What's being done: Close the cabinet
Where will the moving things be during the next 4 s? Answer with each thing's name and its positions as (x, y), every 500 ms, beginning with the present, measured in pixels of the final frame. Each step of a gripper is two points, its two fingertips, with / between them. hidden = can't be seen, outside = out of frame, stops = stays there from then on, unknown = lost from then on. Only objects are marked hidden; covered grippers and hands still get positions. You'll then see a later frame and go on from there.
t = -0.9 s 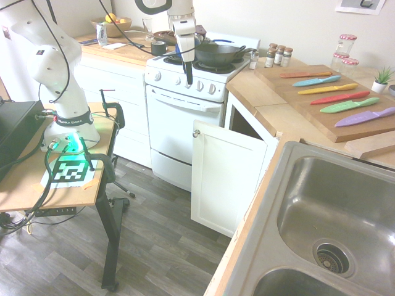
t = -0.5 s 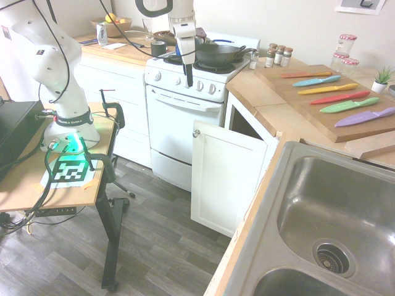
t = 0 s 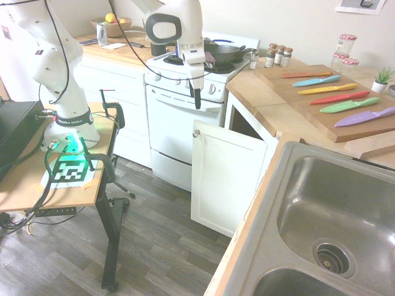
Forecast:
gripper: (198, 106)/(194, 97) (210, 123)/(205, 113) (213, 137)/(206, 128) (216, 142)/(209, 133) (216, 141)/(209, 133) (215, 140)/(211, 135) (214, 136)/(213, 136) (213, 132)/(213, 132) (220, 118)/(220, 118)

